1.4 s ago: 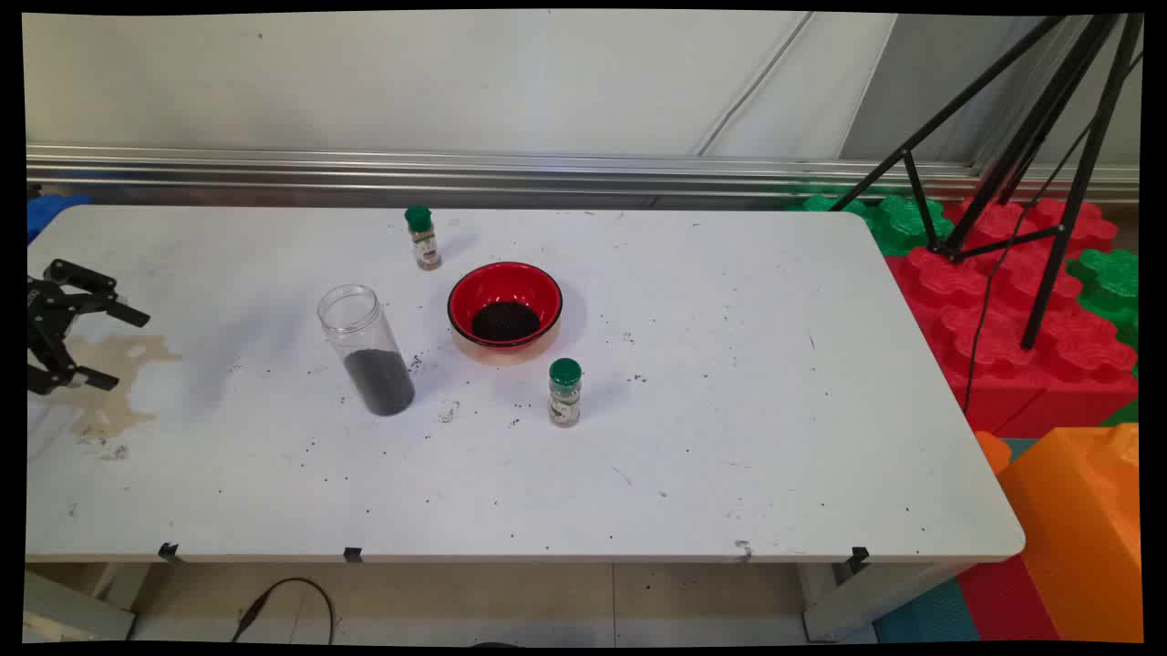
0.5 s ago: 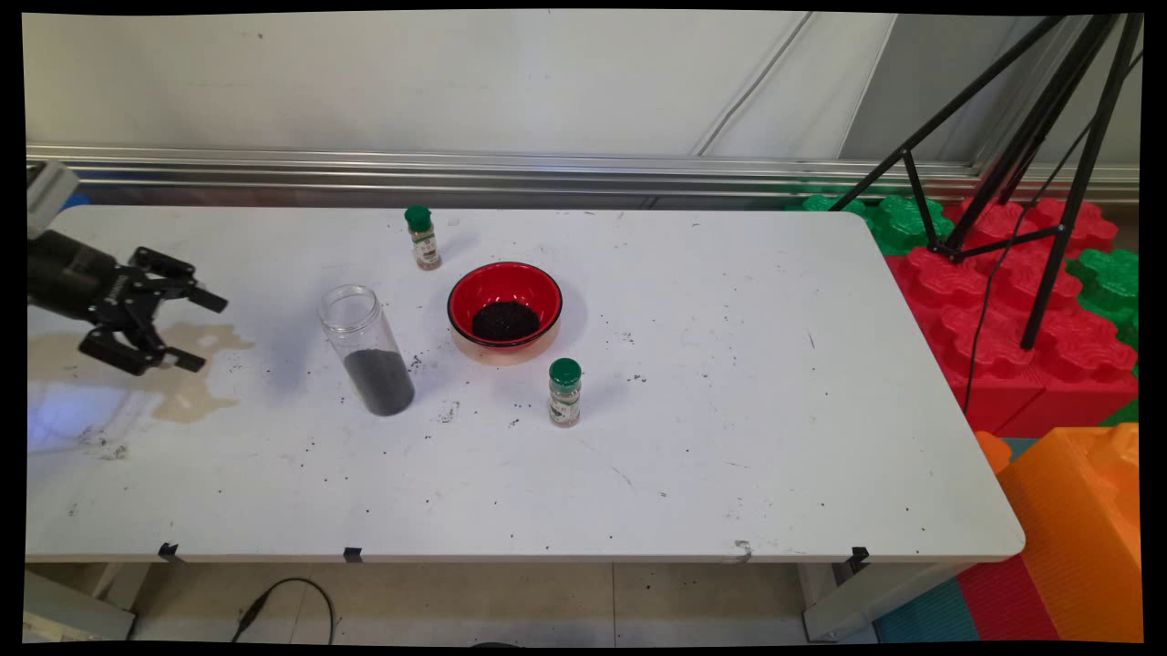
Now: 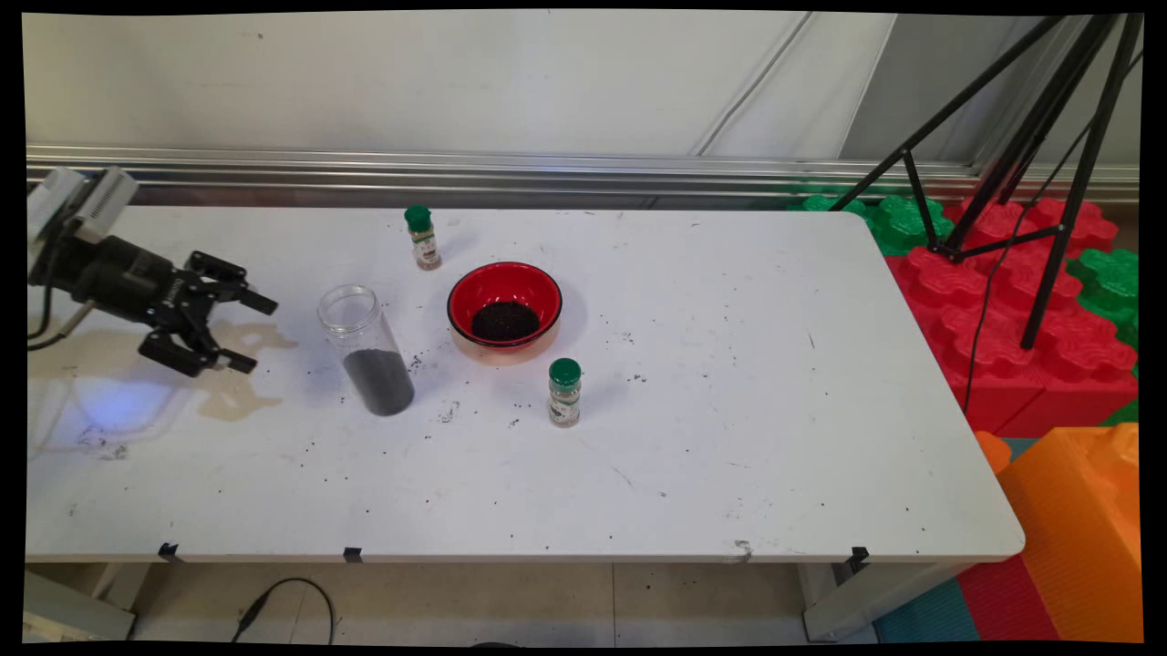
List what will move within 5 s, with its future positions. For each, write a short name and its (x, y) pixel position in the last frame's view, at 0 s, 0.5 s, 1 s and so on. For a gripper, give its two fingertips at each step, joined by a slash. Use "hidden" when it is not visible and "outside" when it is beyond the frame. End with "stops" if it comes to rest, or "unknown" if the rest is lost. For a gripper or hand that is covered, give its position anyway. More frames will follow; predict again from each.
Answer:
clear jar of dark grains: (368, 352) (368, 352) (368, 352) (369, 352) (374, 351) (378, 349) (379, 346) (379, 342) (380, 334) (389, 300) (397, 266)
black two-finger gripper: (253, 366)/(275, 308) (292, 371)/(312, 312) (330, 377)/(348, 316) (365, 381)/(381, 319) (378, 382)/(392, 320) (384, 378)/(396, 317) (389, 369)/(397, 313) (394, 357)/(396, 308) (399, 342)/(397, 300) (410, 307)/(406, 266) (420, 272)/(415, 233)

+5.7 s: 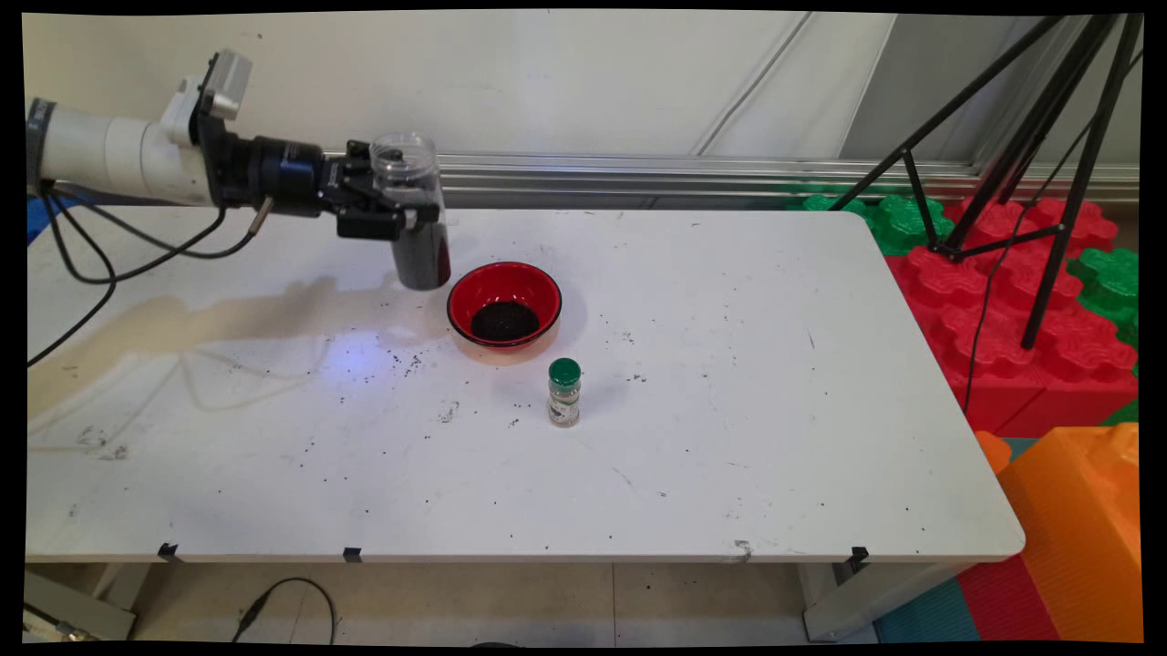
clear jar of dark grains: (412, 211) (428, 188) (444, 165) (459, 151) (470, 157) (476, 168) (480, 178) (481, 186) (481, 194) stops
black two-finger gripper: (438, 215)/(430, 180) (453, 192)/(445, 158) (468, 169)/(459, 135) (482, 156)/(474, 121) (494, 168)/(488, 127) (499, 182)/(497, 139) (499, 196)/(500, 152) (498, 206)/(501, 163) (496, 217)/(501, 174) stops

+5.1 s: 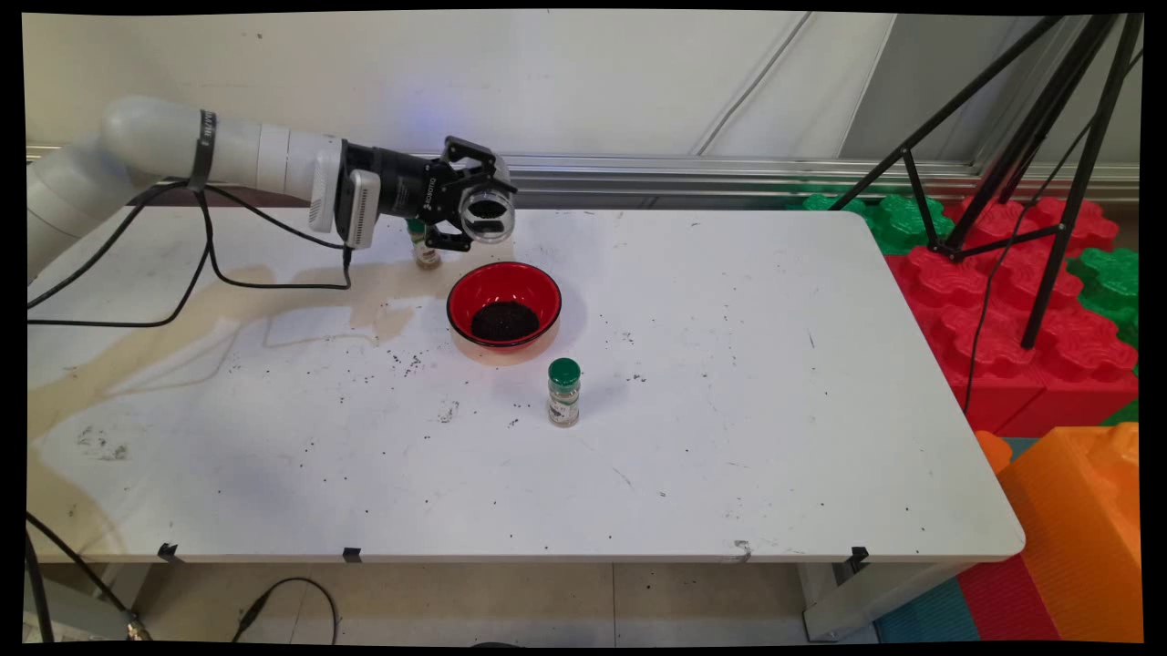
black two-finger gripper: (503, 215)/(511, 177) (506, 211)/(514, 179) (509, 207)/(517, 182) (511, 203)/(520, 184) stops

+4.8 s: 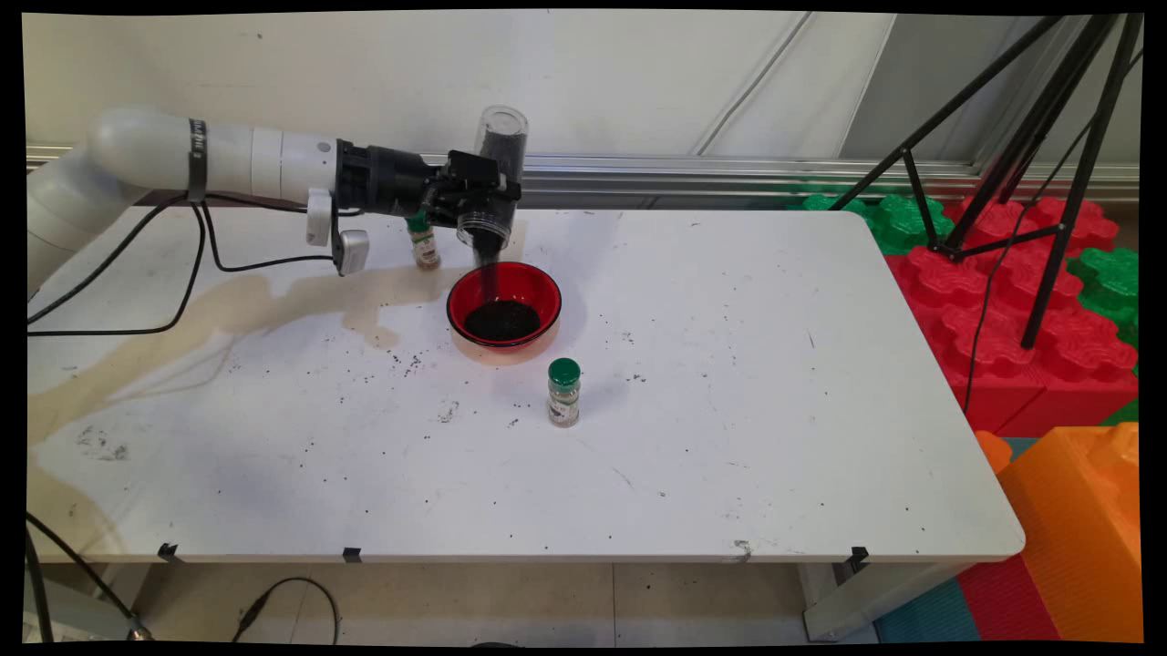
black two-finger gripper: (509, 193)/(520, 190) (509, 195)/(520, 191) (507, 196)/(518, 193) (507, 197)/(518, 192) (507, 201)/(518, 189) (507, 205)/(518, 185) (505, 208)/(516, 179) (505, 213)/(512, 171) (505, 211)/(509, 166) stops

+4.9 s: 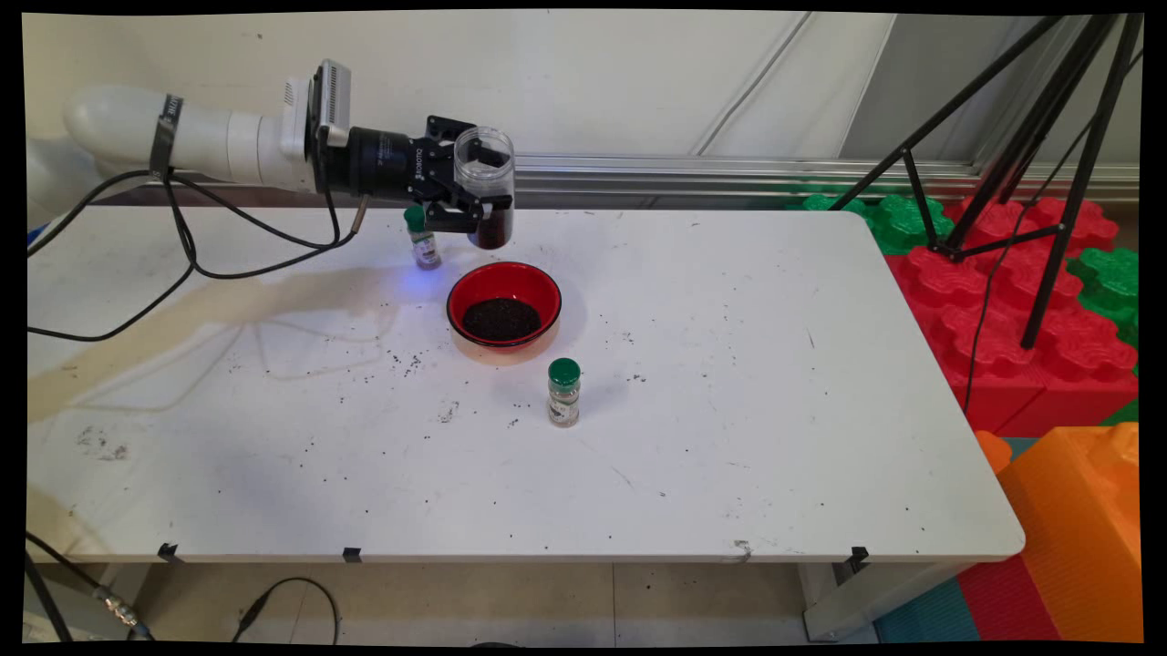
clear jar of dark grains: (487, 190) (480, 192) (474, 195) (466, 203) (451, 243) (438, 287) (427, 324) (421, 351) (419, 363) stops
black two-finger gripper: (511, 202)/(505, 159) (504, 200)/(497, 159) (498, 198)/(489, 160) (490, 204)/(480, 167) (474, 246)/(466, 207) (459, 291)/(453, 250) (449, 333)/(443, 288) (439, 358)/(438, 313) (438, 370)/(436, 326) (436, 377)/(435, 333) (436, 381)/(434, 337)

